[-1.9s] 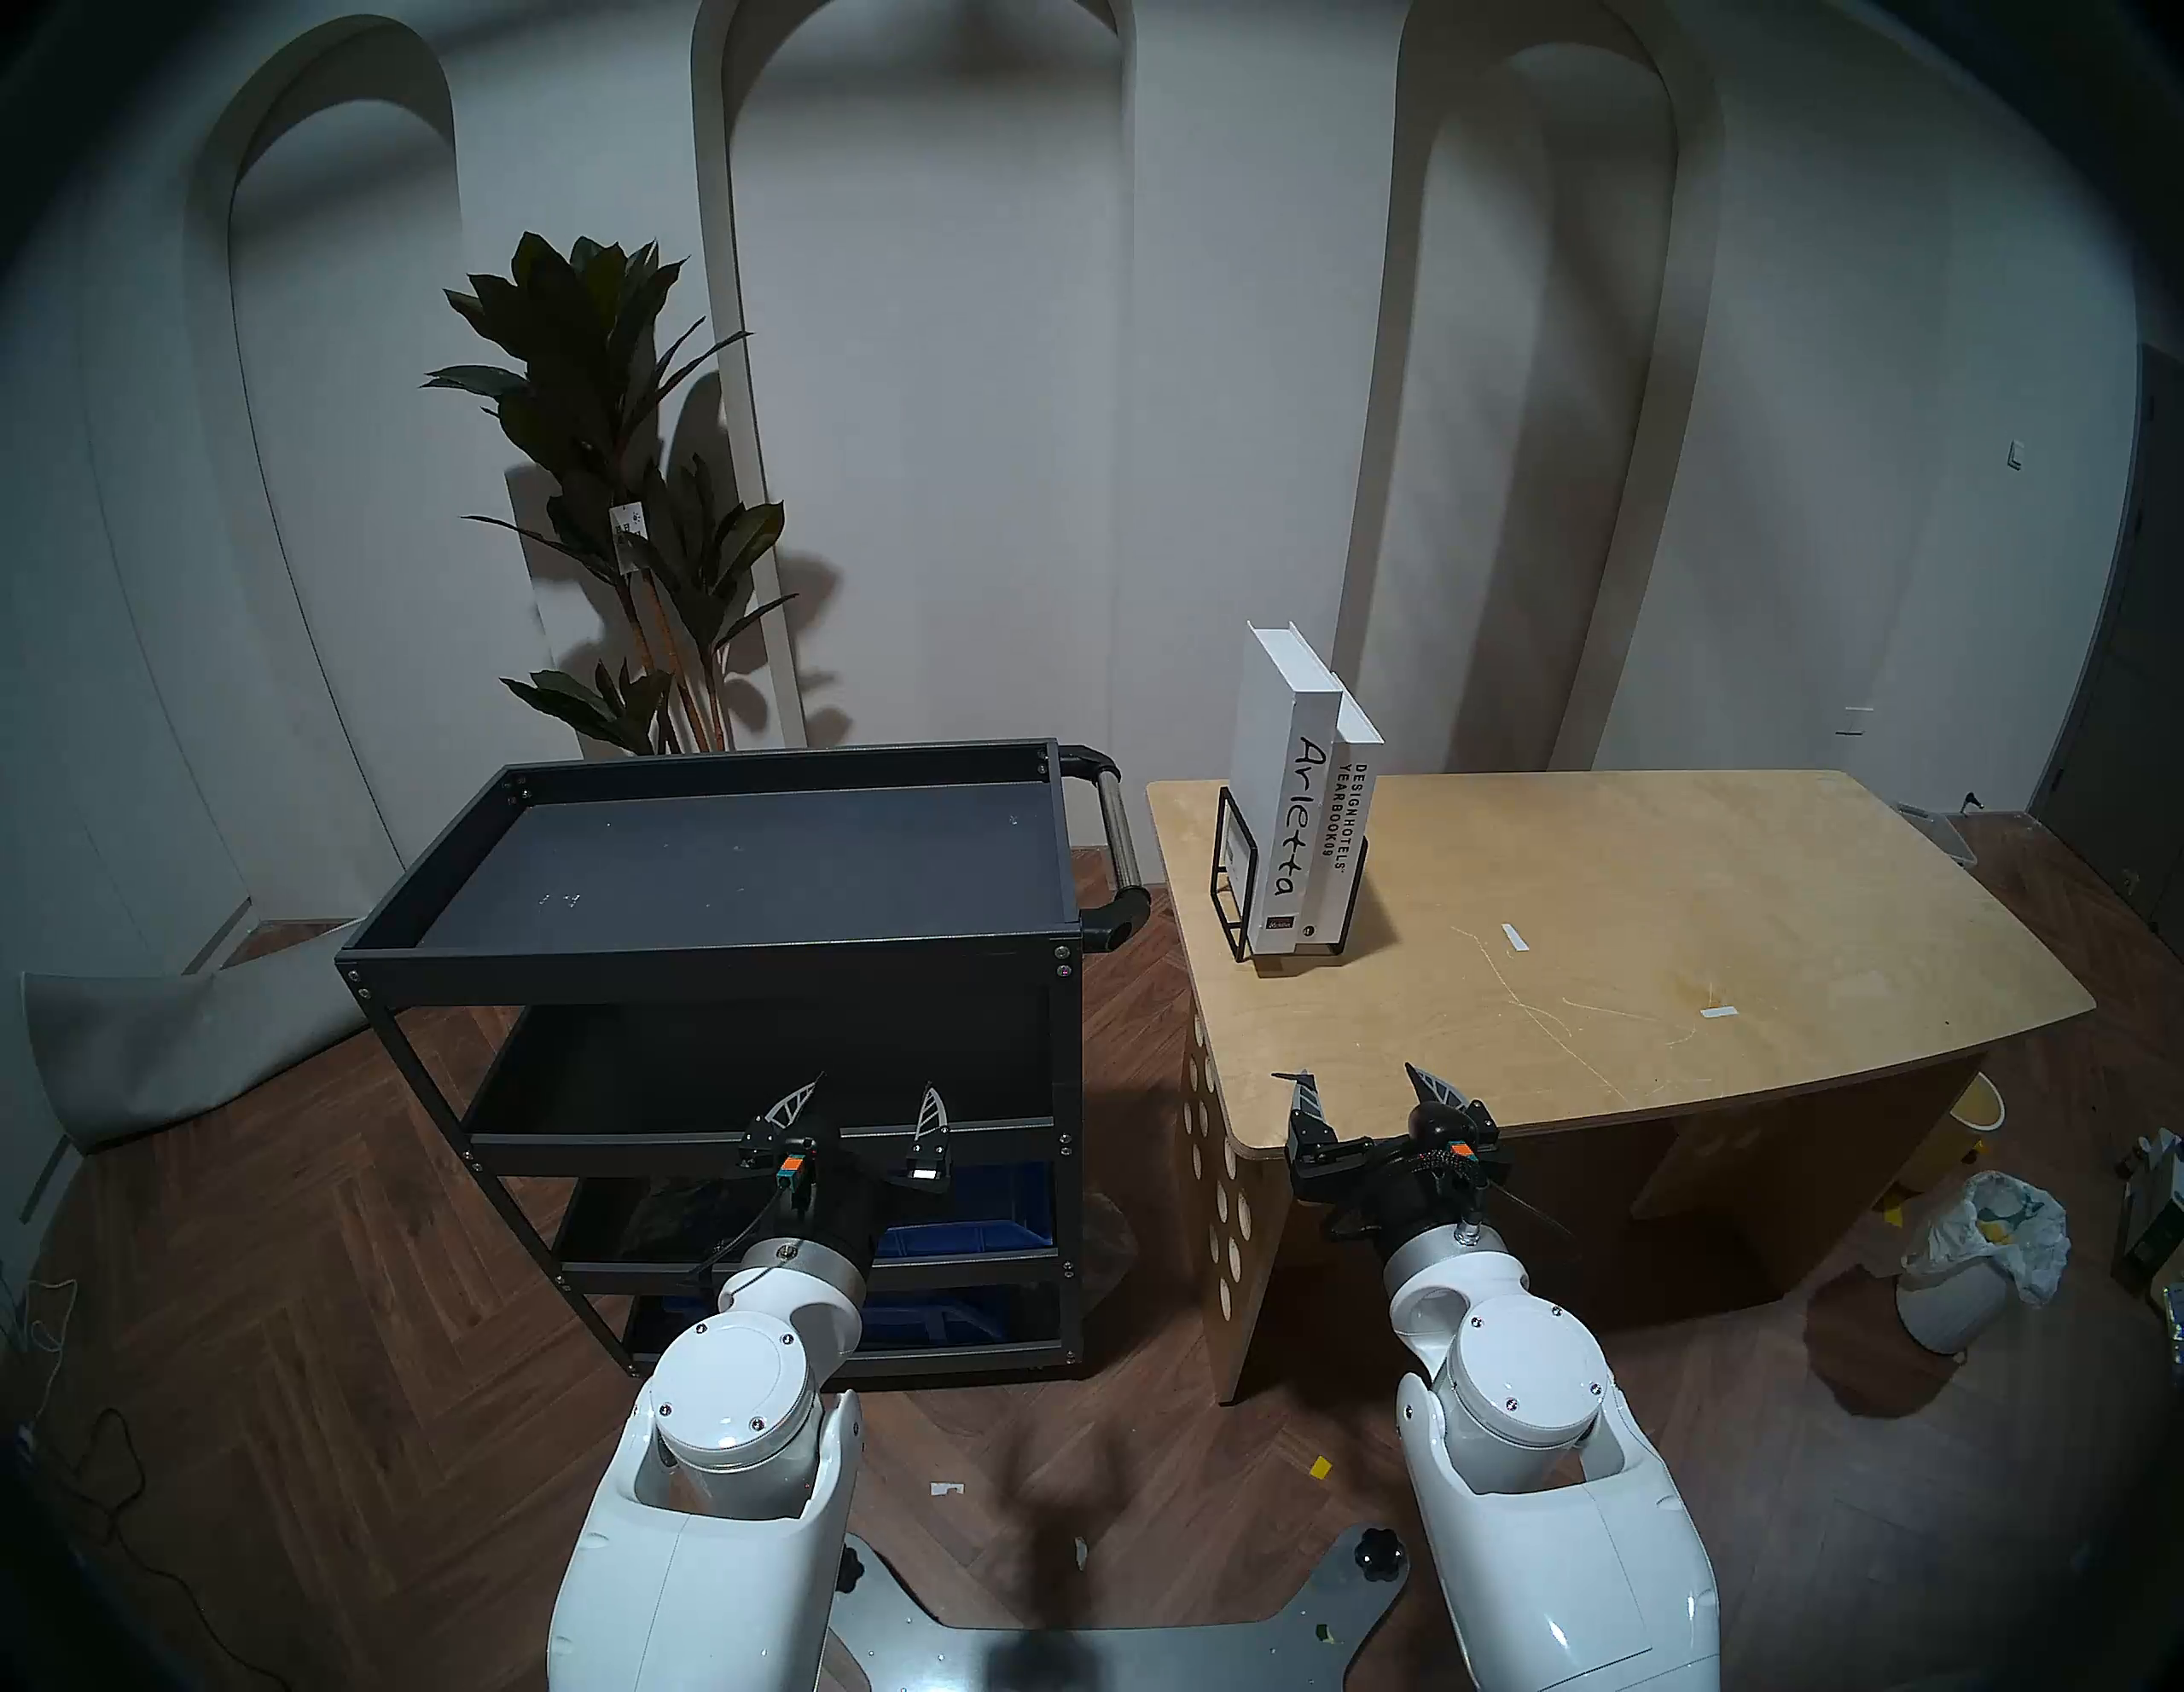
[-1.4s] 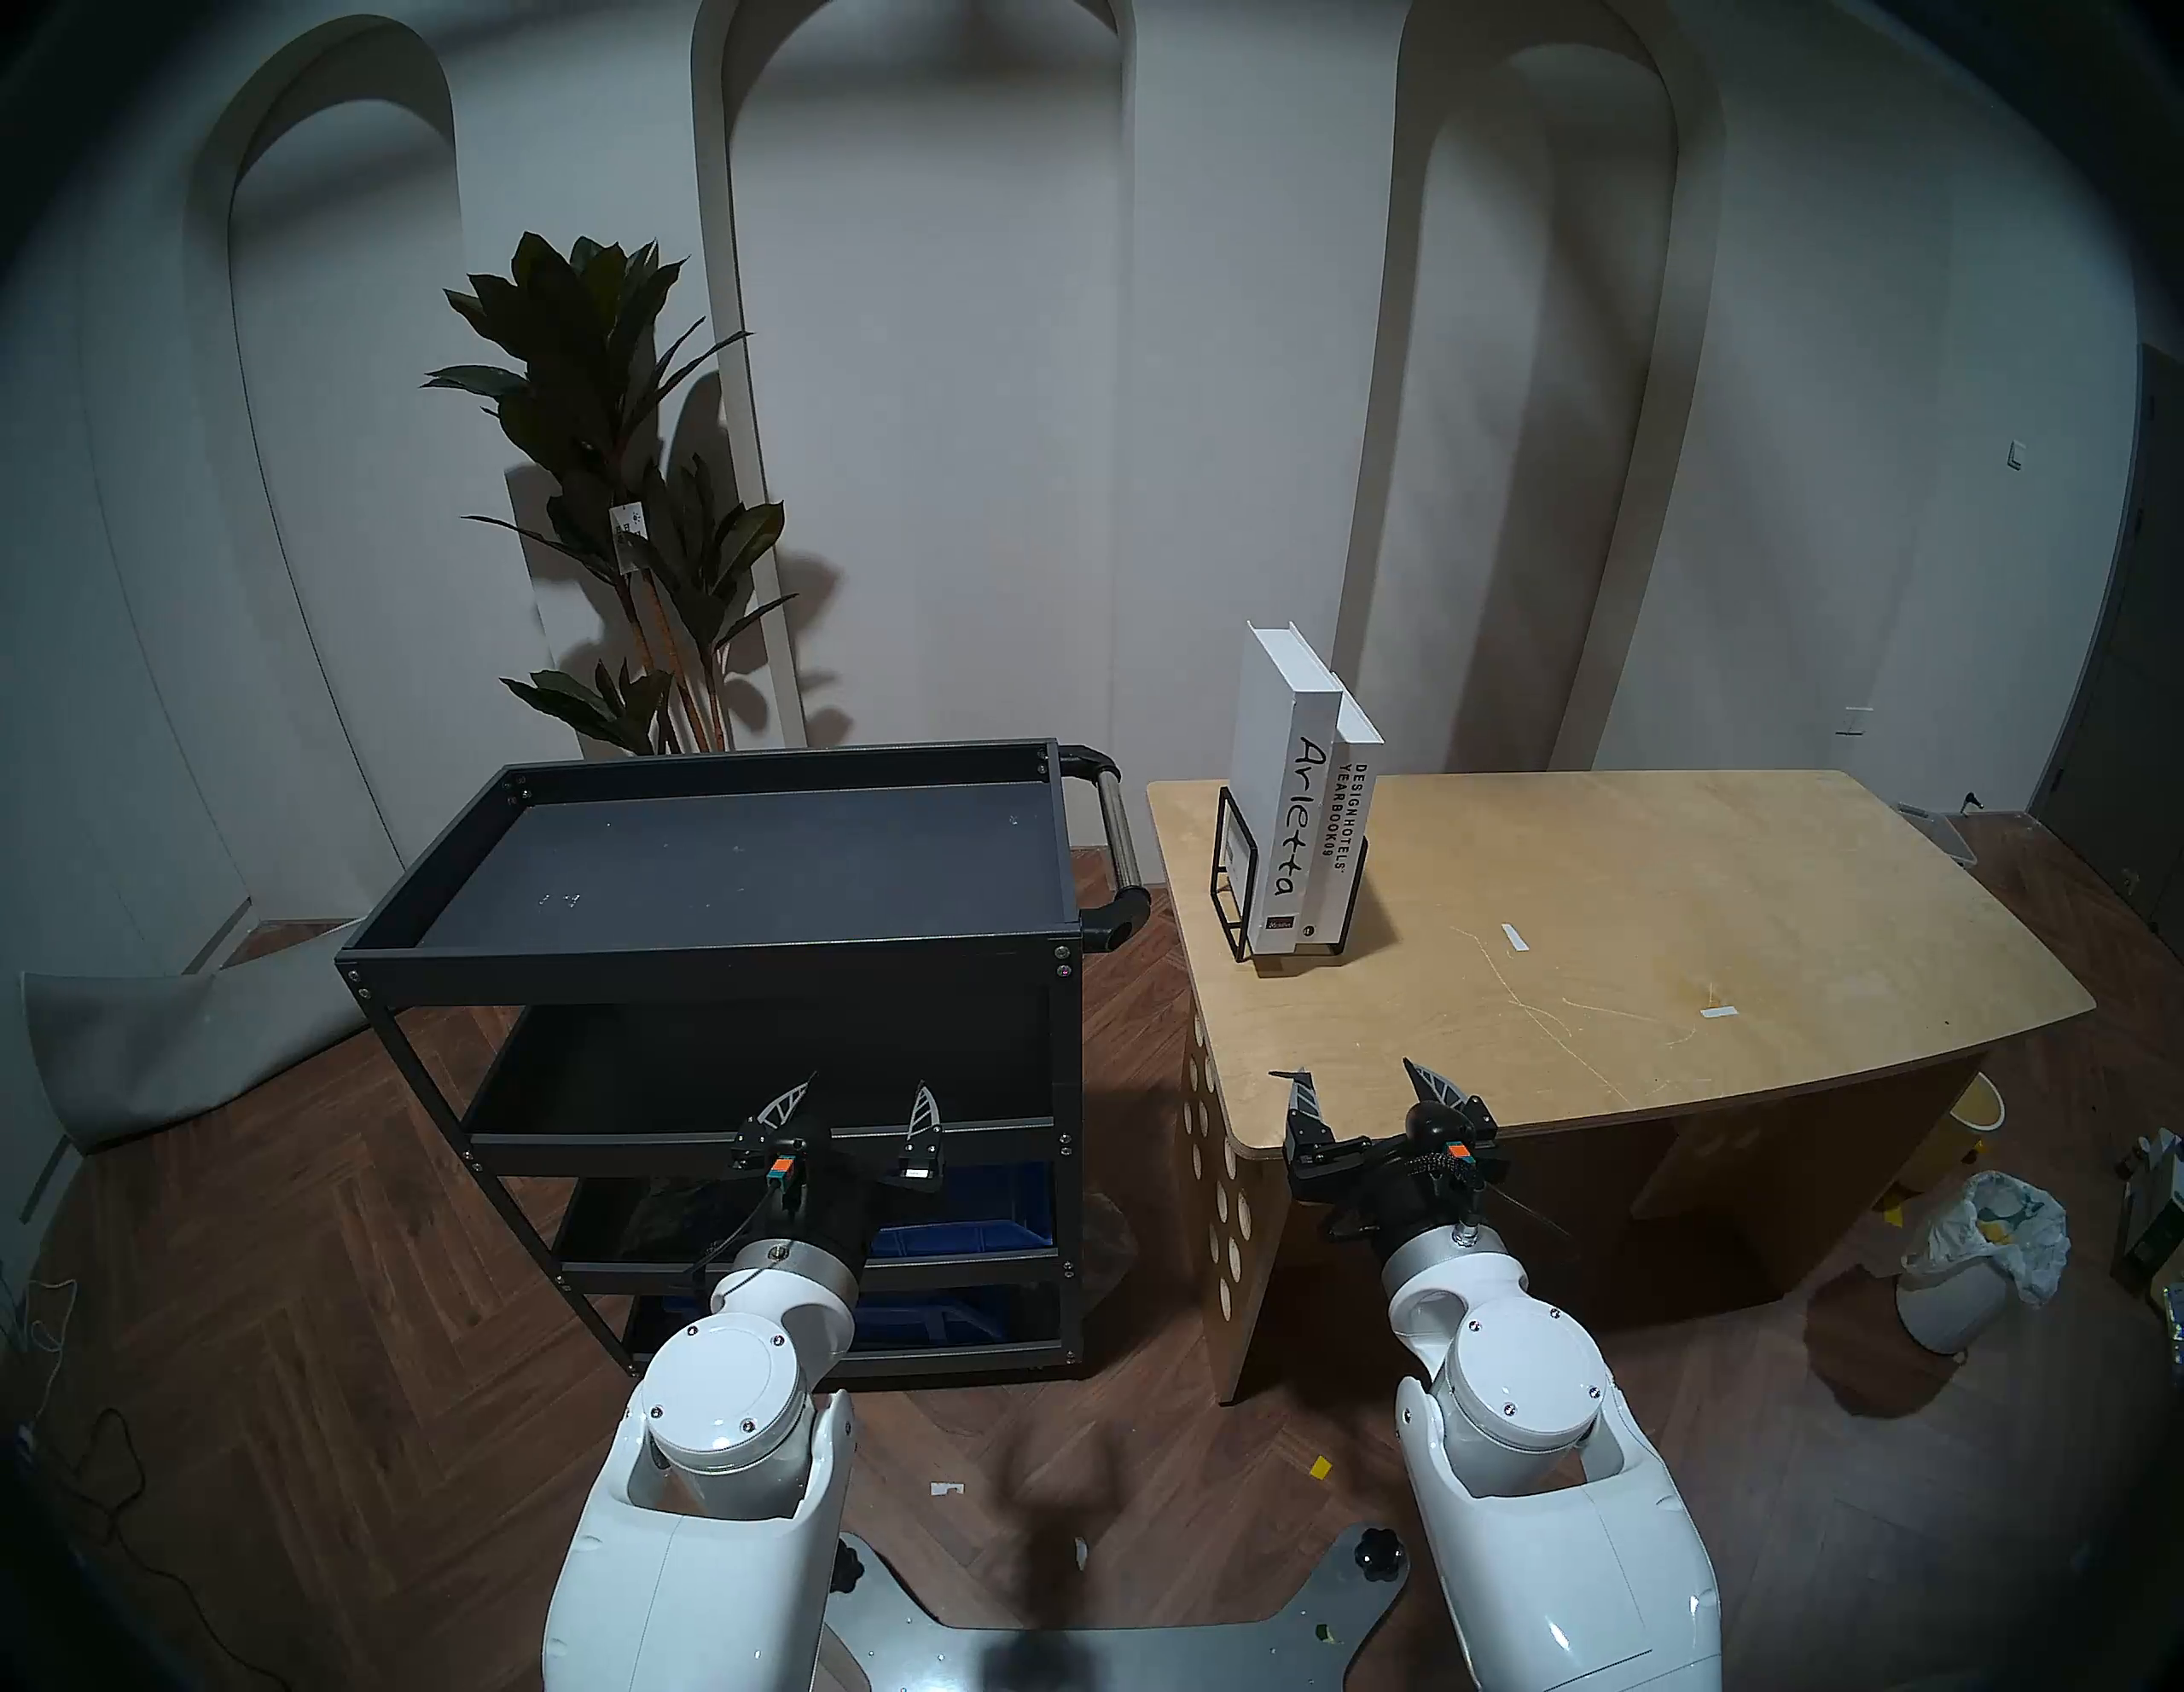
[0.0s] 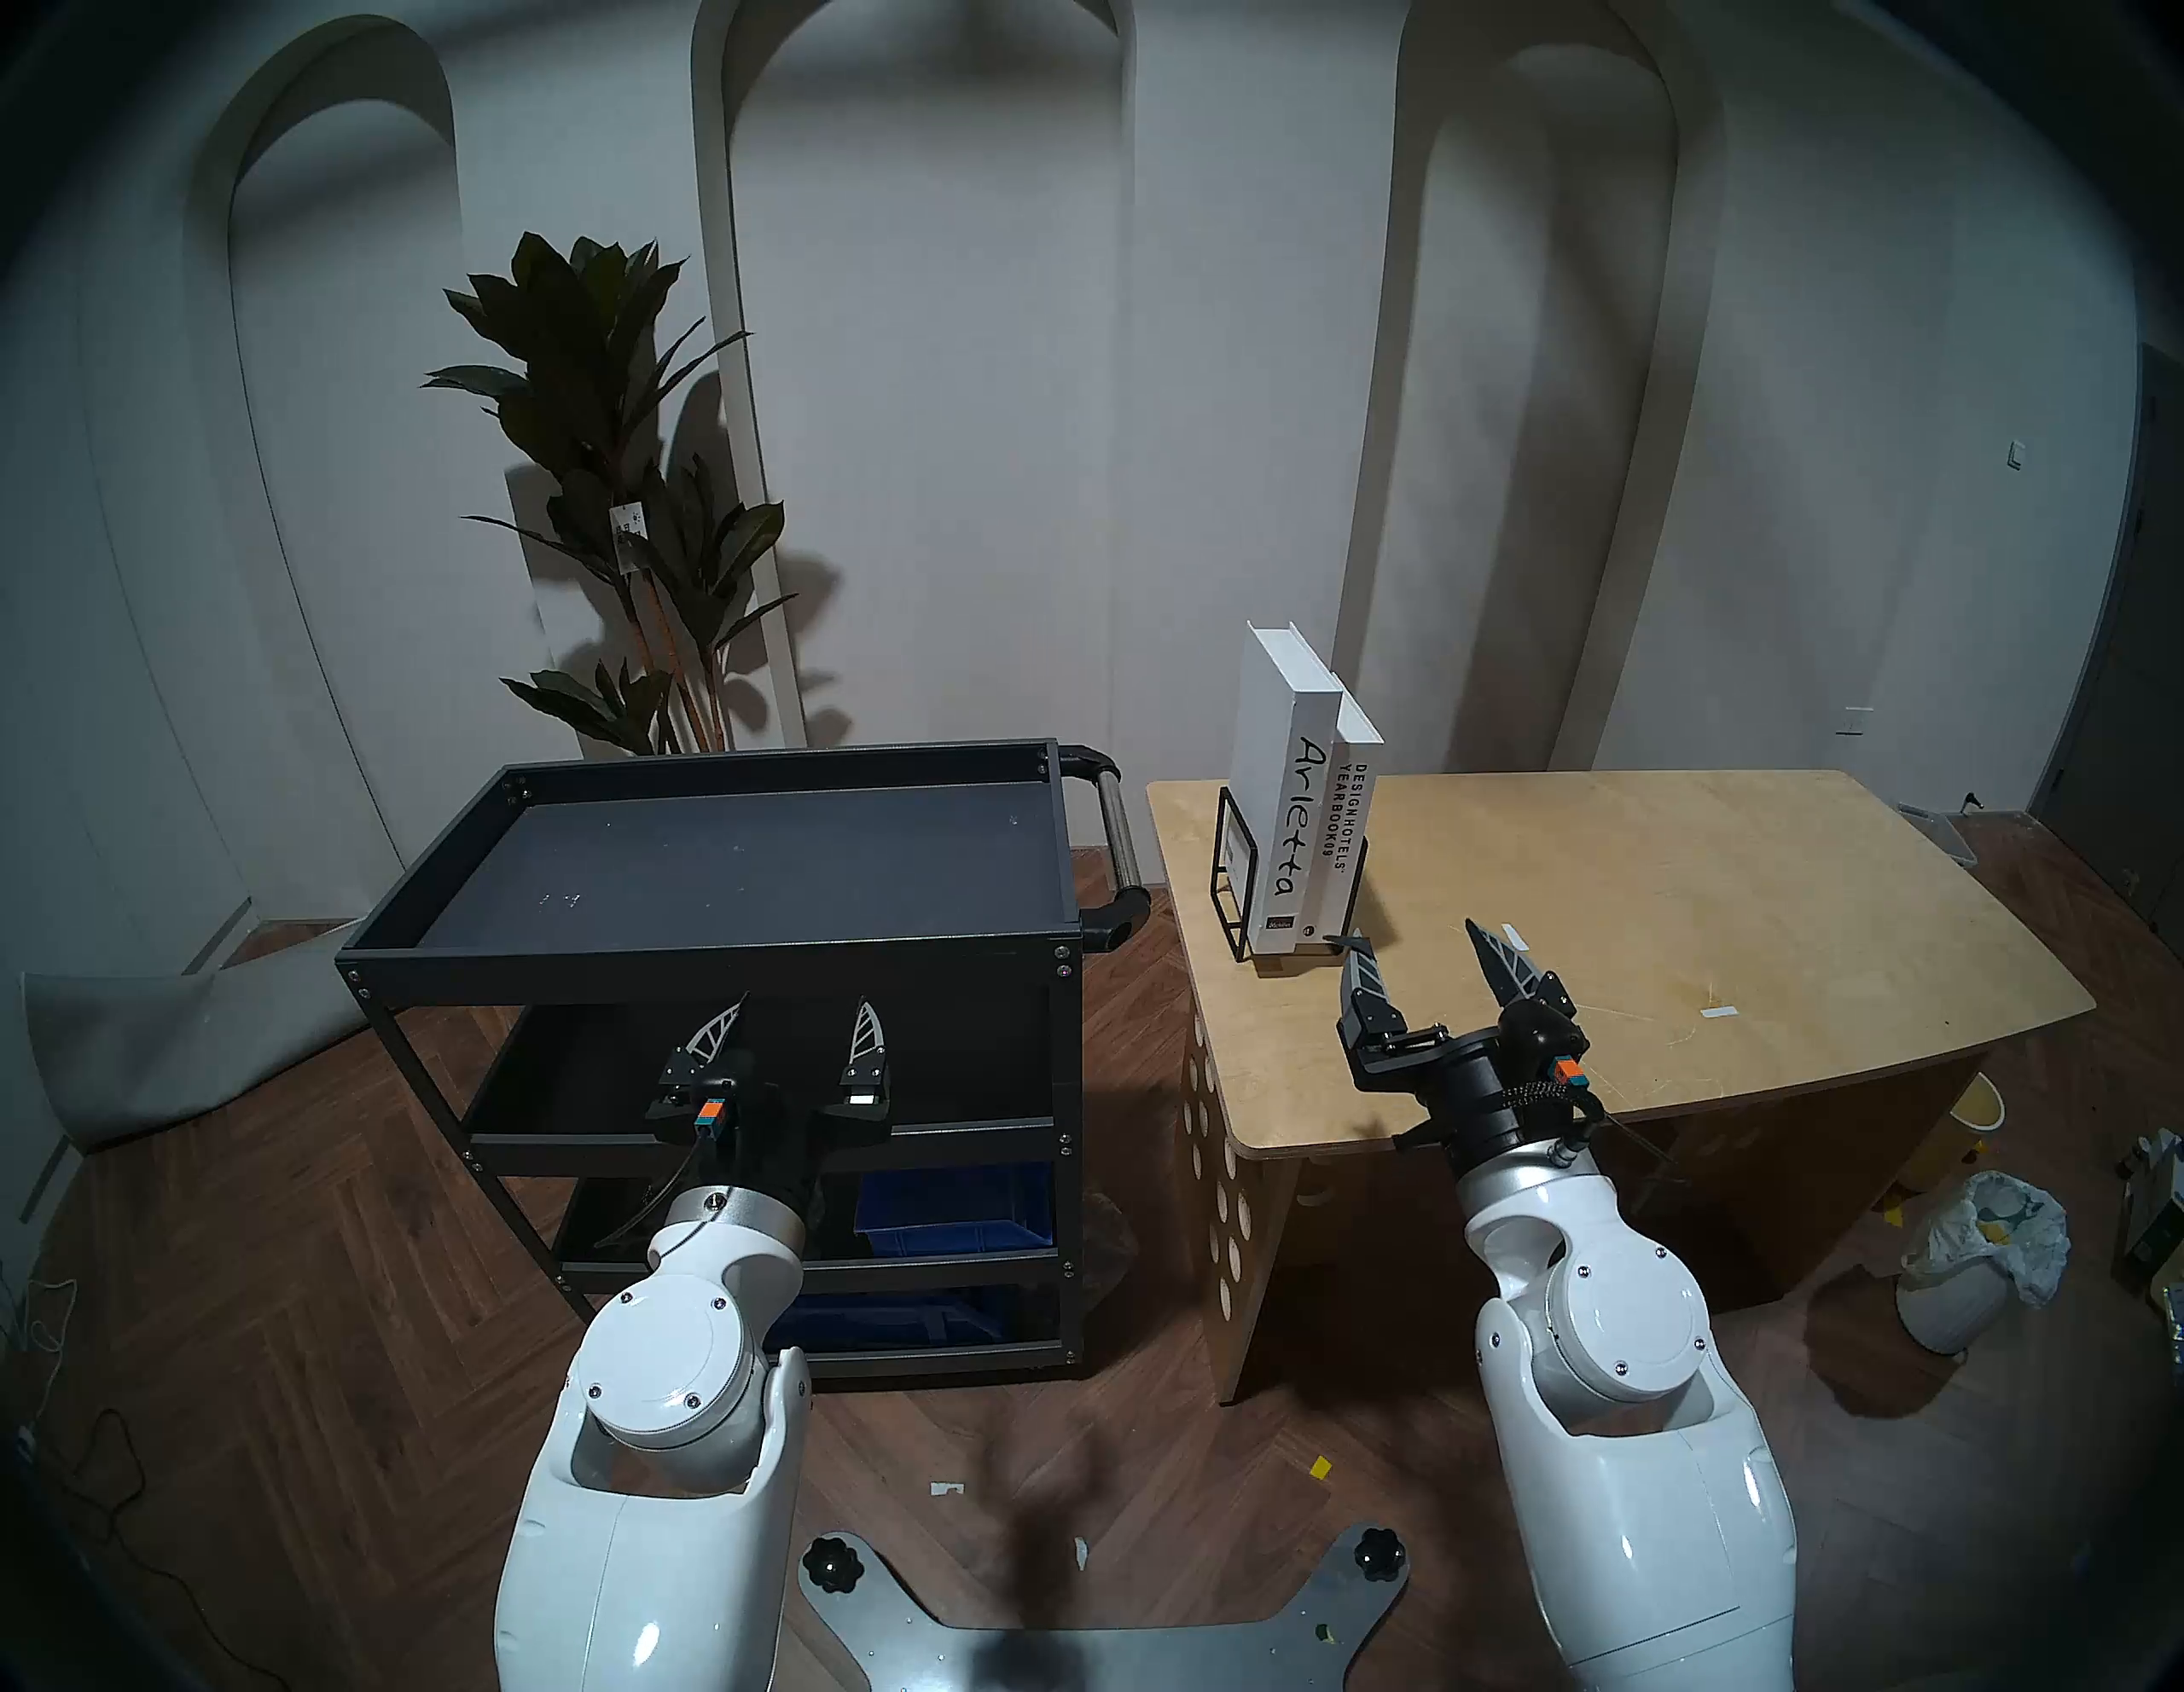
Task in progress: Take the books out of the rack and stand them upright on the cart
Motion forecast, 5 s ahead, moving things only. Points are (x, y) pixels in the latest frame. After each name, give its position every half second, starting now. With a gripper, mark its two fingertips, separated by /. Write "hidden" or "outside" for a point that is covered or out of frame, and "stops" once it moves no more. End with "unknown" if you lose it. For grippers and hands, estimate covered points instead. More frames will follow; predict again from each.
robot's left gripper: (754, 1001)/(864, 1002) (744, 989)/(855, 987) (728, 989)/(840, 984) (729, 989)/(842, 985) (732, 989)/(844, 986) (735, 993)/(847, 990) (735, 992)/(847, 988) (725, 989)/(837, 984) (710, 990)/(822, 984) stops
robot's right gripper: (1460, 927)/(1355, 934) (1446, 860)/(1341, 865) (1434, 802)/(1329, 799) (1397, 784)/(1297, 777) (1364, 735)/(1266, 729) (1363, 708)/(1268, 701) (1347, 706)/(1255, 699) (1332, 702)/(1240, 695) (1326, 678)/(1234, 670) (1320, 684)/(1230, 677) (1295, 685)/(1248, 682)

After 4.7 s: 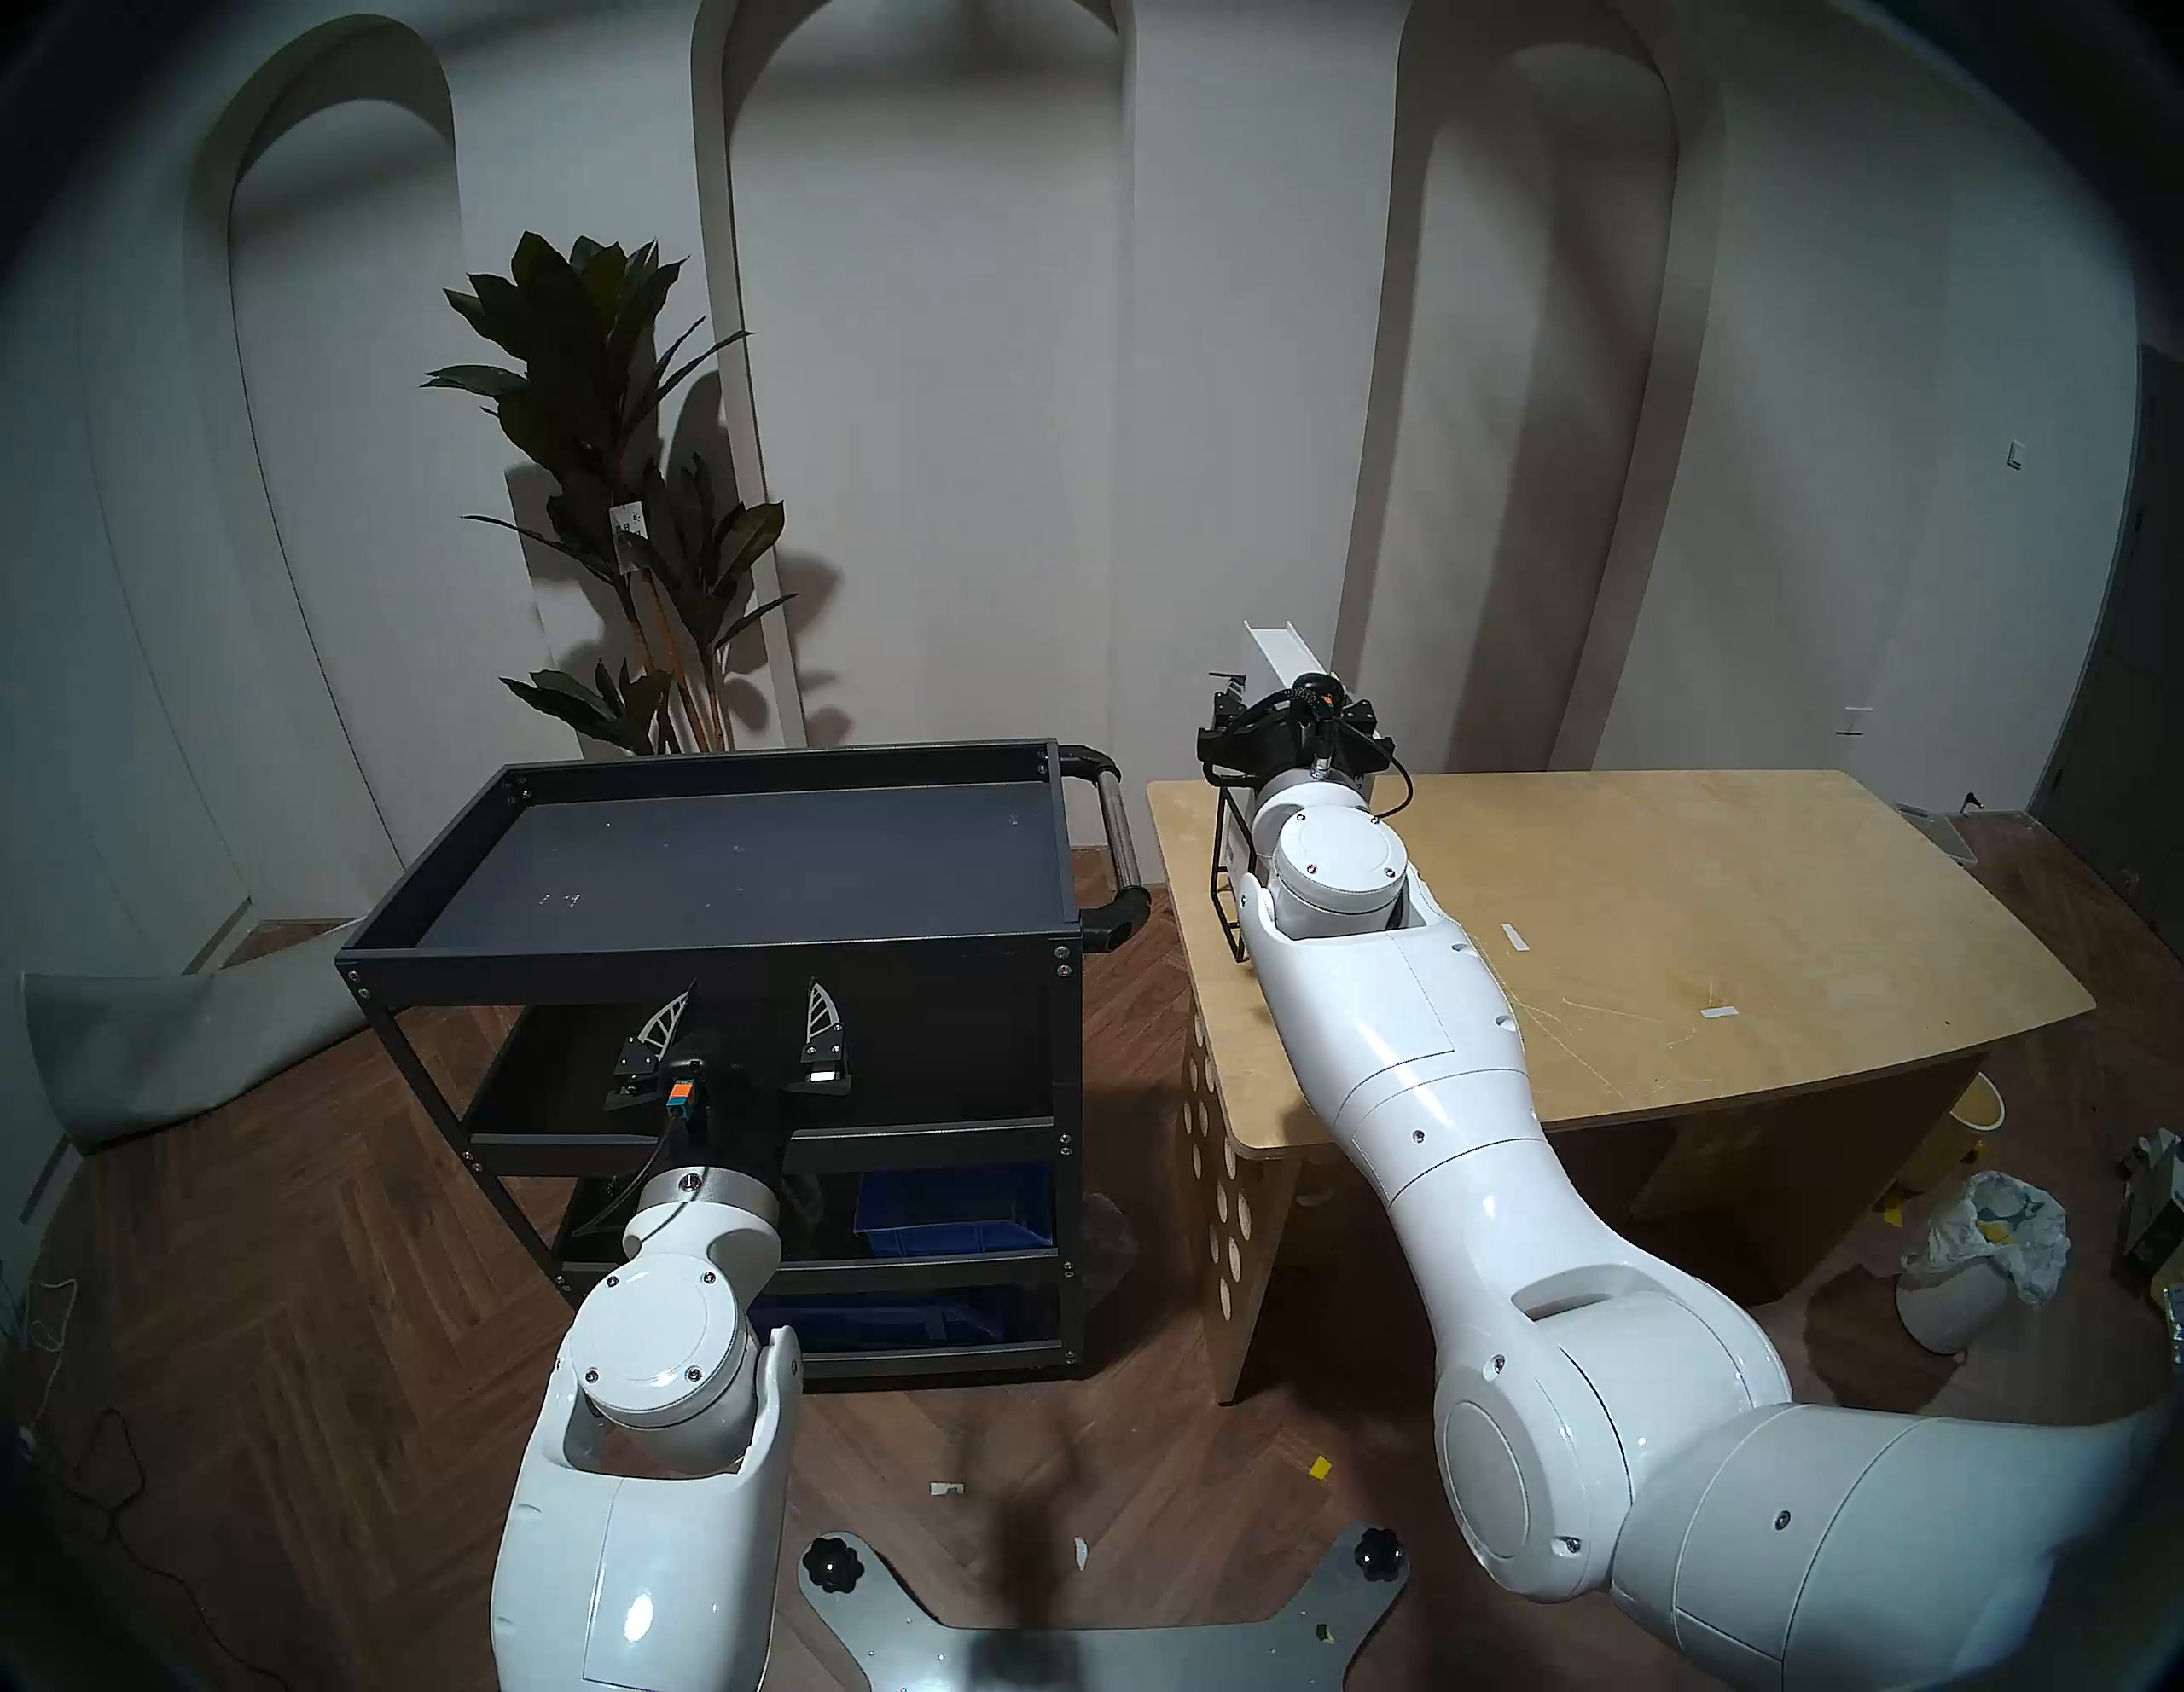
white Arietta book: (1283, 785) (1280, 785) (1298, 747) (1319, 683) (1314, 600) (1280, 546) (1164, 600) (1127, 646) (1095, 584) (1050, 550) (1020, 563)
robot's left gripper: (701, 990)/(814, 984) (697, 994)/(810, 988) (702, 998)/(814, 991) (706, 987)/(819, 980) (724, 963)/(838, 960) (764, 892)/(879, 913) (829, 830)/(948, 854) (779, 806)/(901, 832) (848, 903)/(946, 947) (889, 853)/(982, 898) (861, 789)/(961, 821)
robot's right gripper: (1314, 683)/(1231, 678) (1297, 684)/(1253, 680) (1322, 645)/(1279, 640) (1362, 582)/(1316, 575) (1418, 476)/(1370, 460) (1382, 443)/(1337, 420) (1275, 533)/(1240, 507) (1216, 583)/(1183, 558) (1199, 515)/(1164, 489) (1145, 459)/(1106, 432) (1118, 470)/(1075, 441)

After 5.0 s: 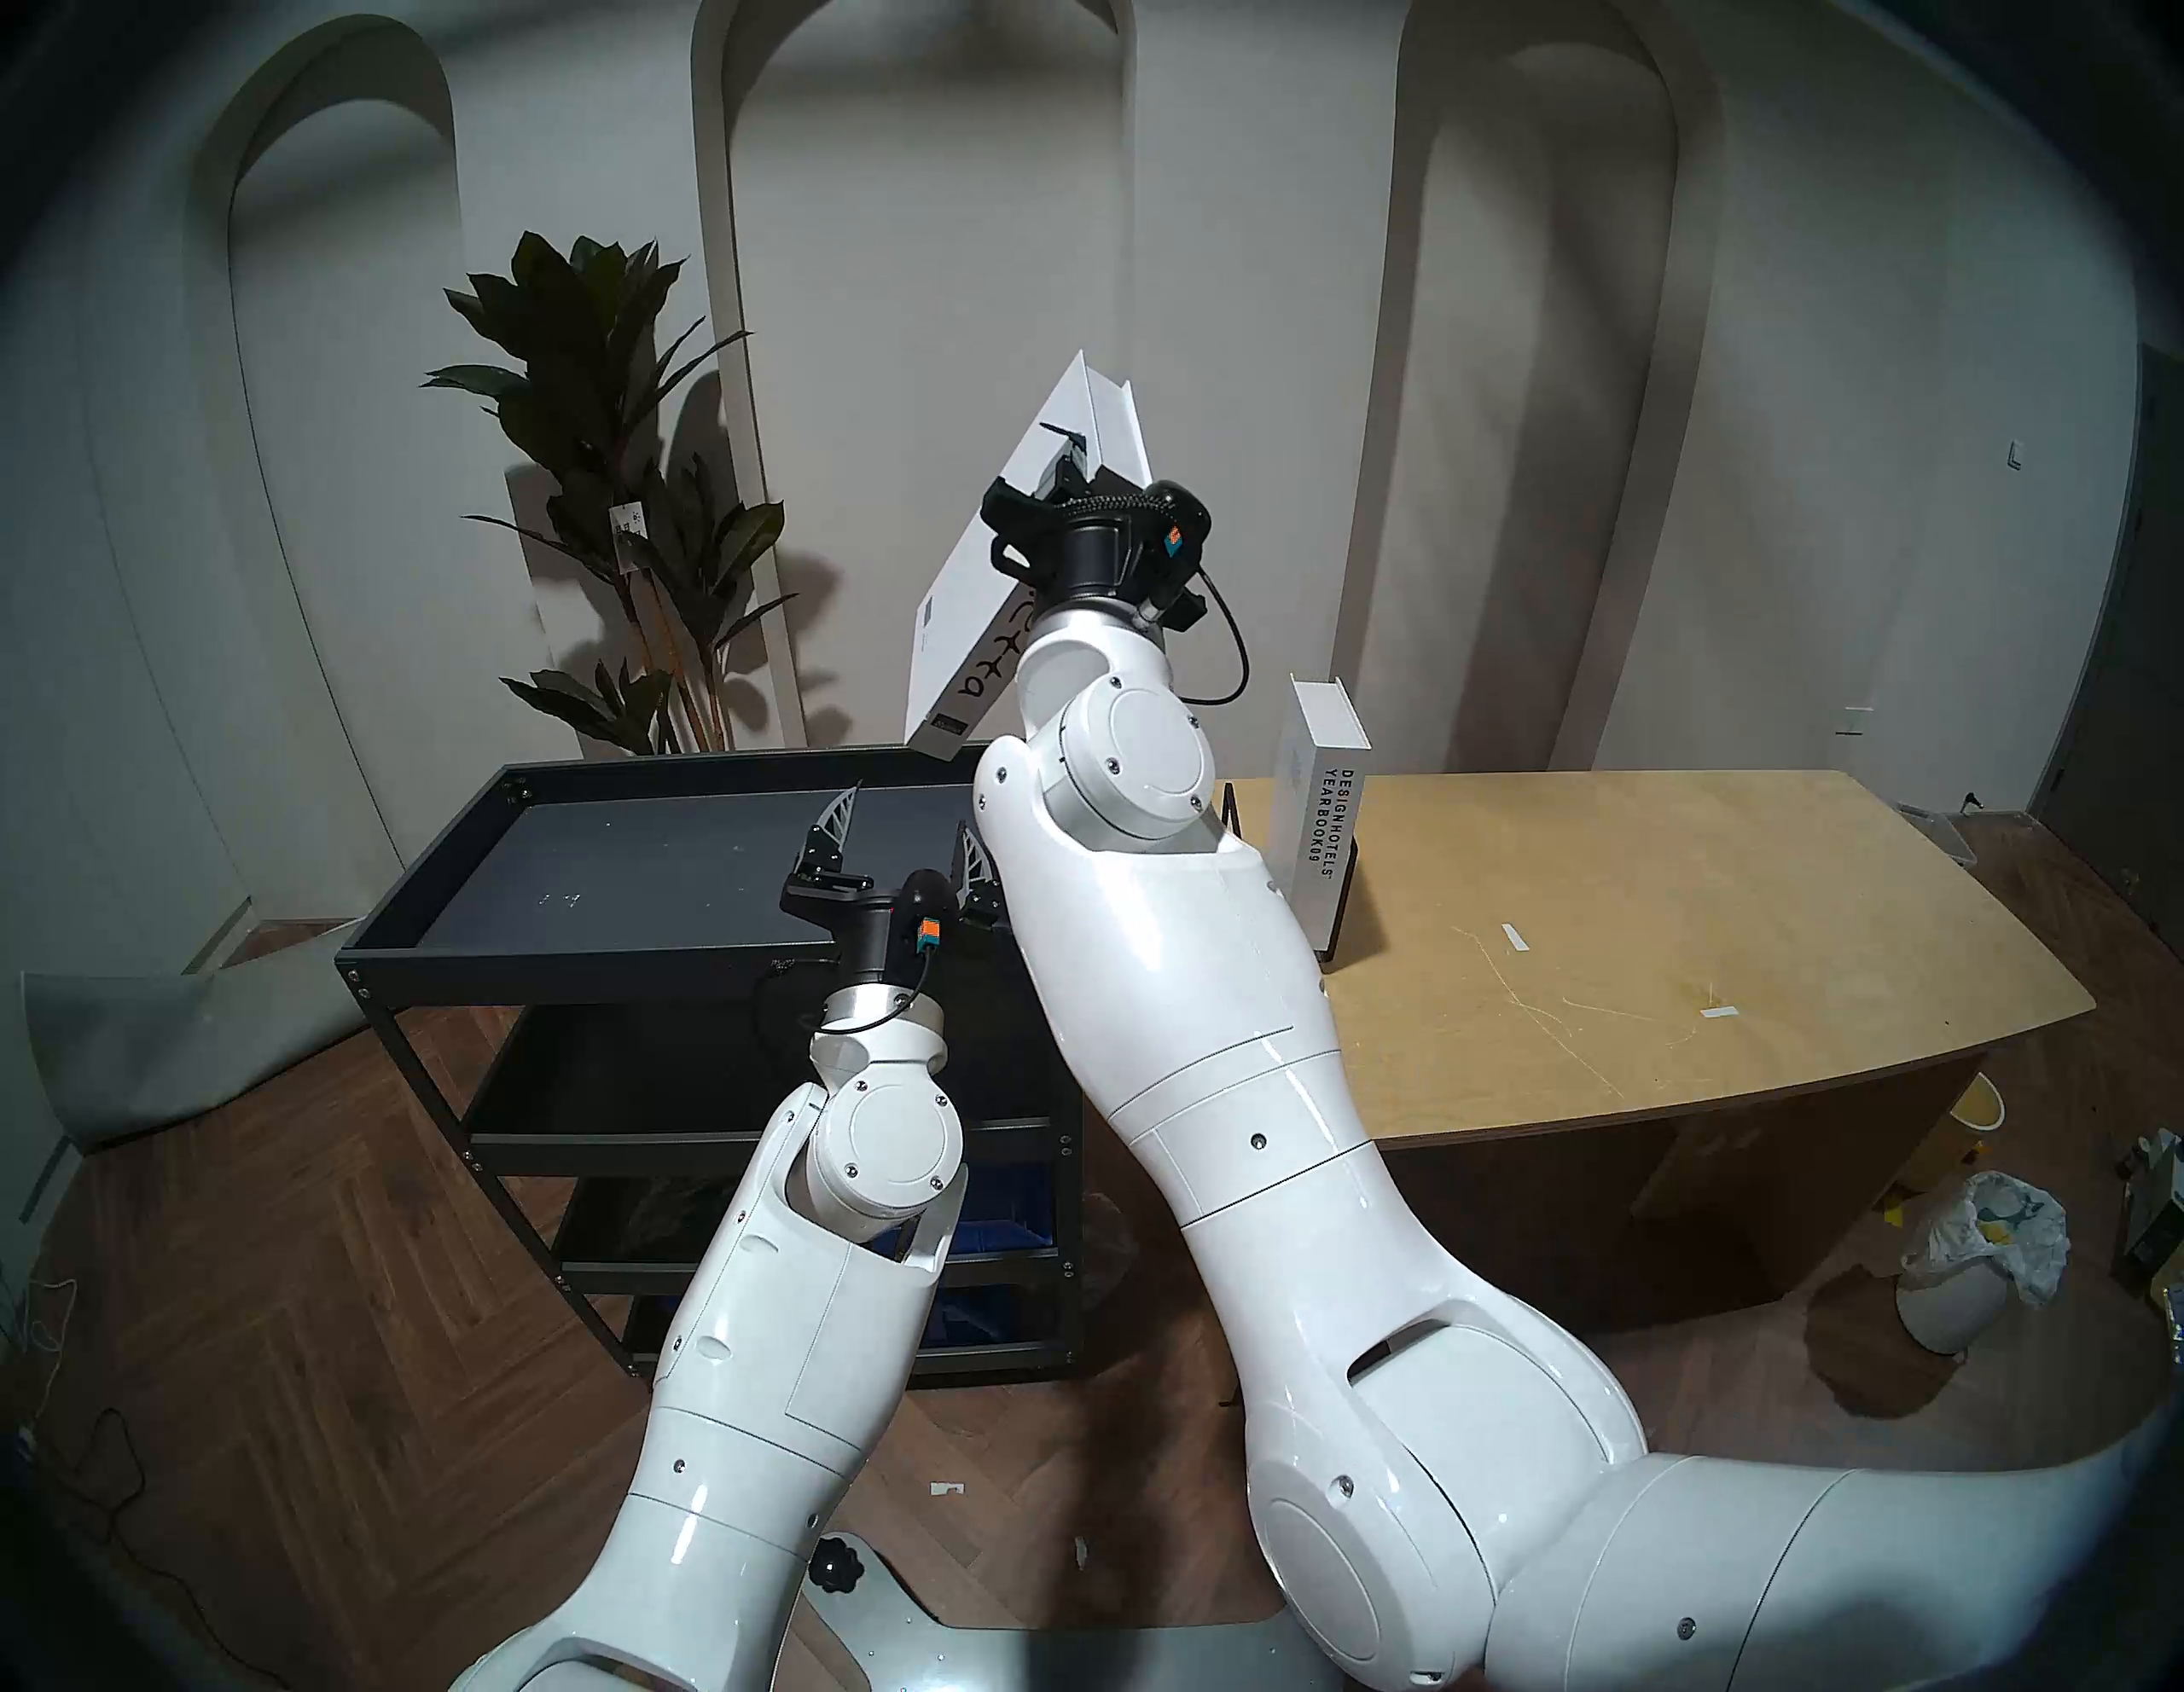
white Arietta book: (1020, 563) (1010, 594) (999, 640) (978, 663) (954, 670) (930, 677) (908, 680) (894, 668) (894, 662) stops
robot's left gripper: (861, 789)/(961, 821) (895, 762)/(992, 796) (893, 754)/(987, 783) (902, 776)/(996, 796) (883, 746)/(976, 764) (848, 721)/(942, 741) (852, 721)/(943, 745) (853, 729)/(944, 739) (852, 735)/(935, 768) (833, 743)/(920, 767) (809, 744)/(898, 757)
robot's right gripper: (1118, 470)/(1075, 441) (1097, 502)/(1051, 475) (1074, 540)/(1027, 517) (1038, 551)/(990, 533) (1014, 550)/(965, 536) (974, 538)/(924, 528) (944, 546)/(895, 543) (918, 528)/(870, 530) (928, 504)/(880, 502) stops

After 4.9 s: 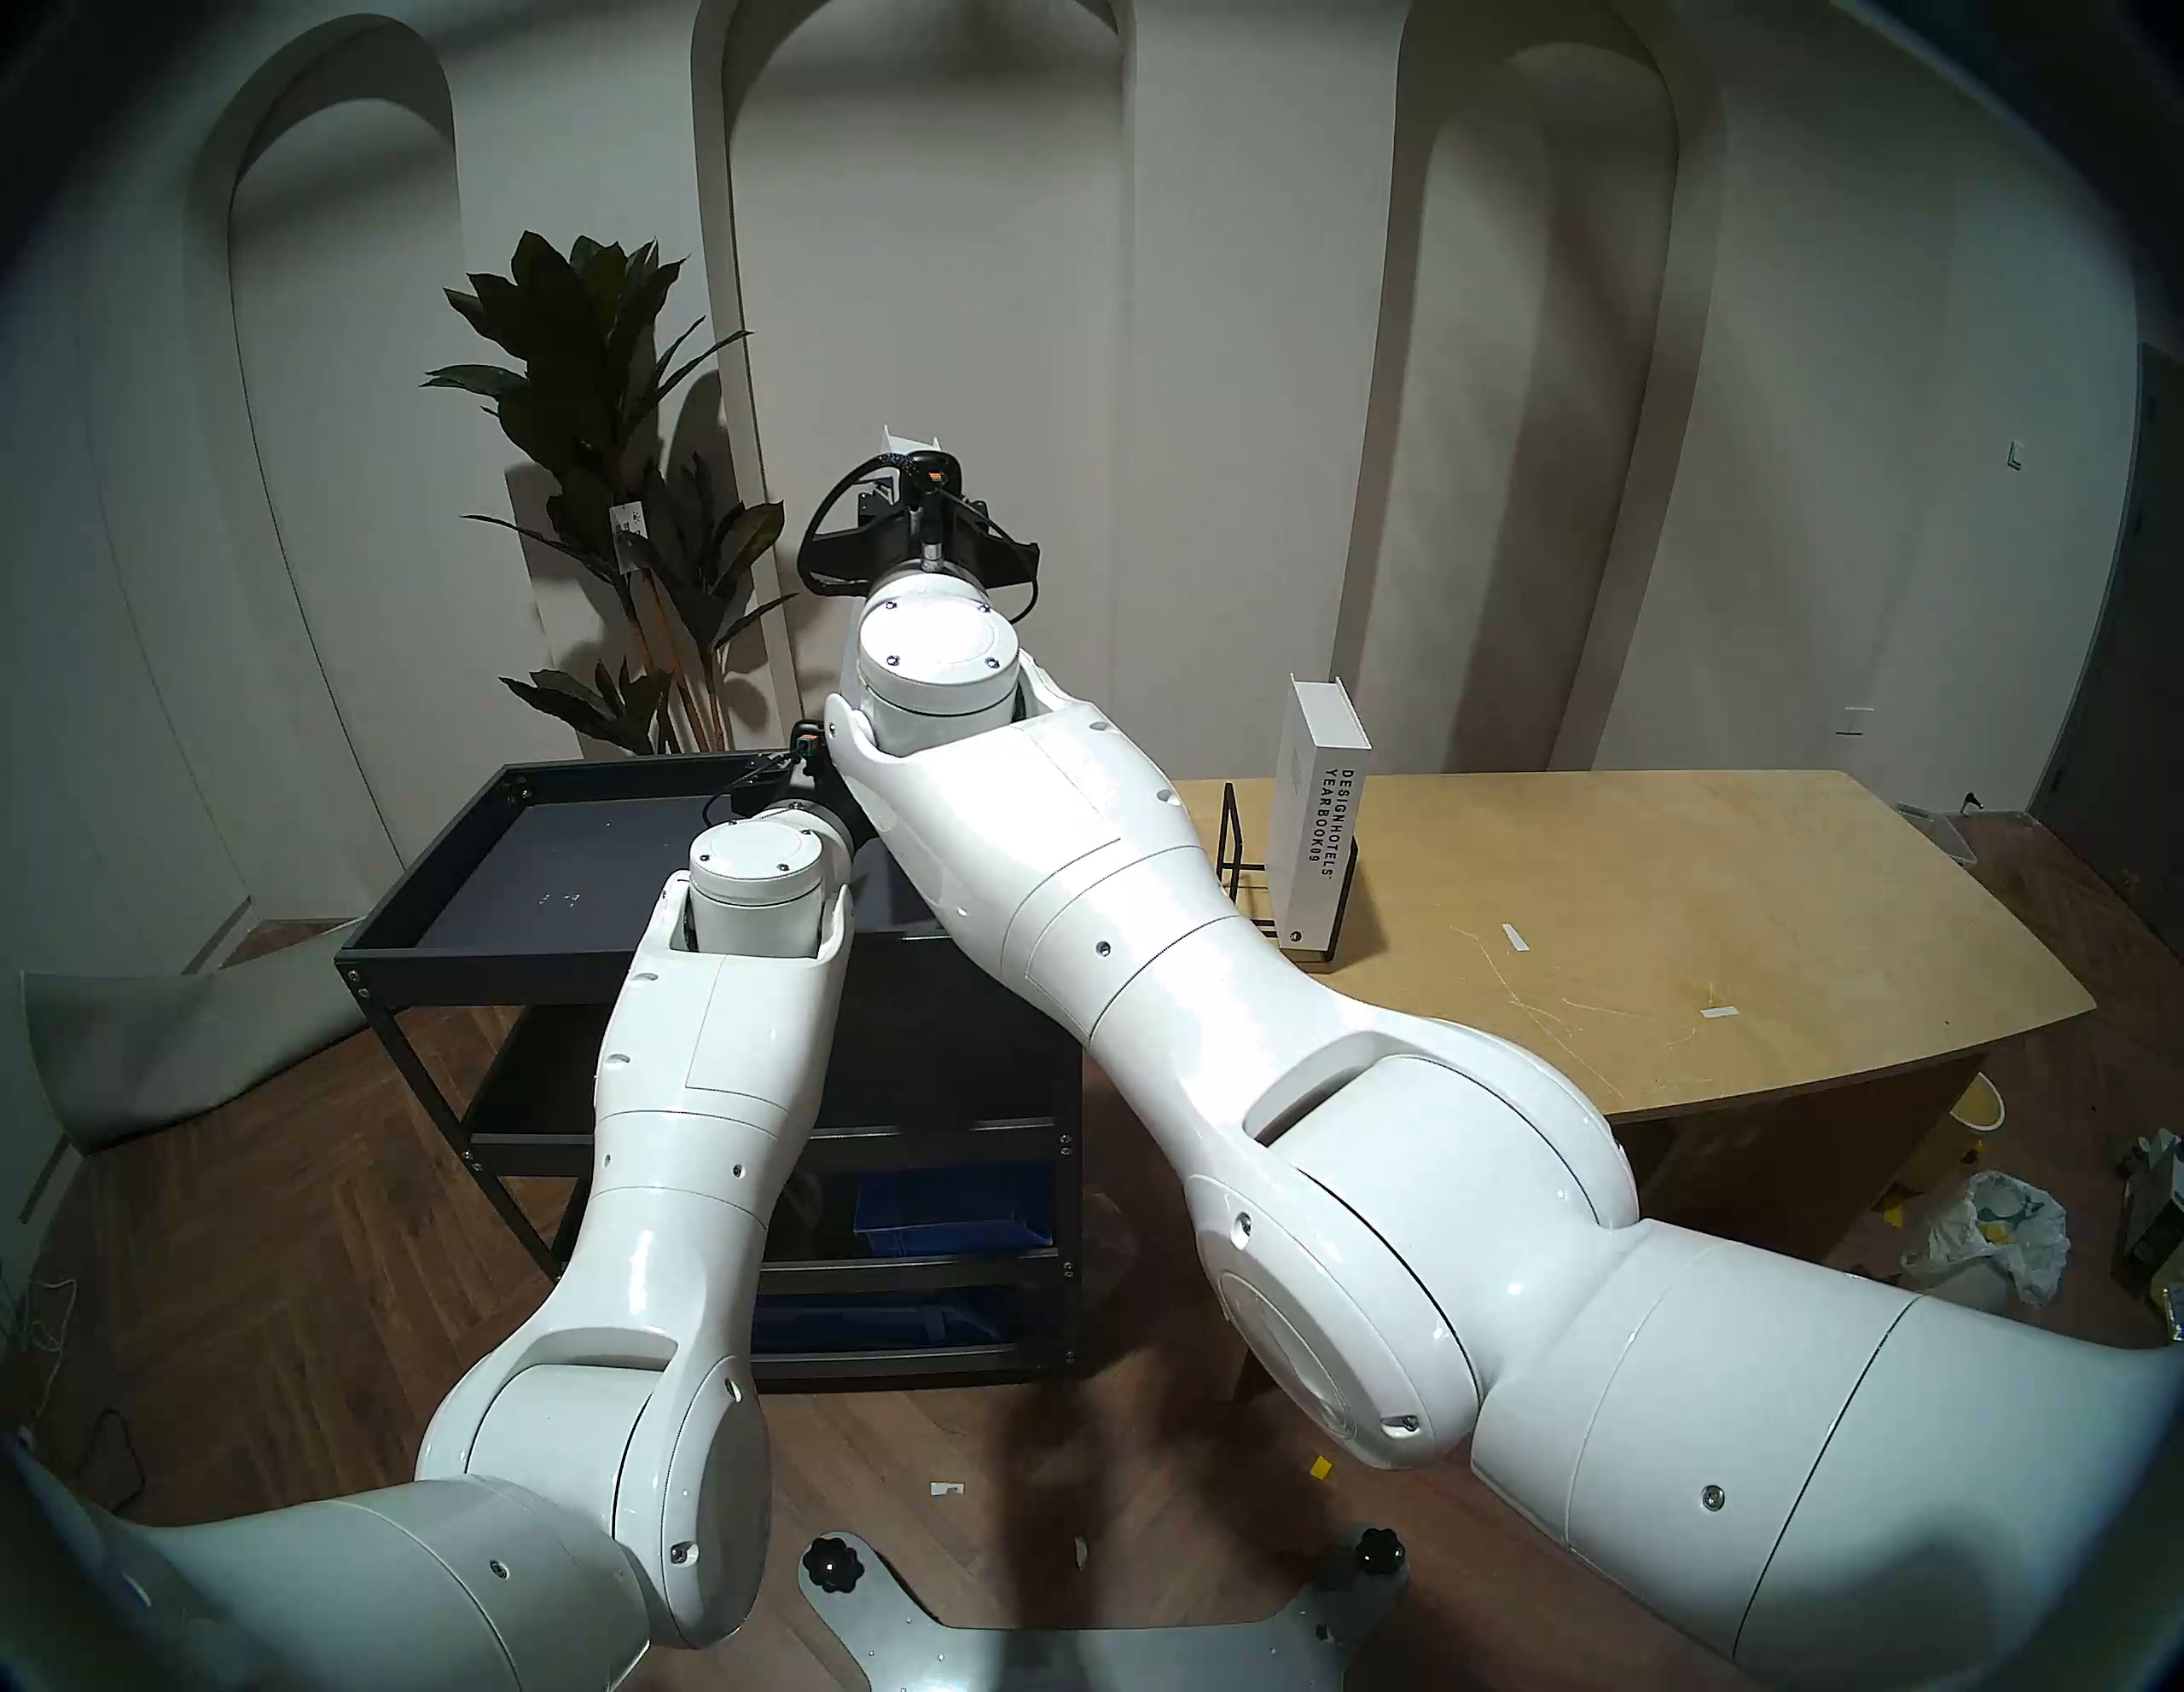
white Arietta book: (901, 645) (915, 669) (925, 686) (950, 694) (953, 693) (941, 695) (938, 691) (938, 686) (945, 688) (990, 667) (1052, 625)
robot's left gripper: (814, 749)/(902, 760) (799, 736)/(888, 761) (818, 743)/(905, 774) (818, 749)/(905, 779) (838, 776)/(924, 809) (815, 772)/(901, 799) (820, 789)/(903, 816) (827, 787)/(911, 817) (844, 790)/(925, 826) (822, 783)/(901, 822) (804, 713)/(886, 757)
robot's right gripper: (932, 489)/(883, 485) (962, 525)/(915, 516) (965, 544)/(918, 535) (1019, 571)/(976, 551) (1032, 585)/(991, 561) (1027, 582)/(986, 558) (1005, 568)/(962, 550) (1002, 566)/(957, 553) (992, 565)/(946, 556) (1063, 557)/(1023, 534) (1193, 550)/(1163, 515)

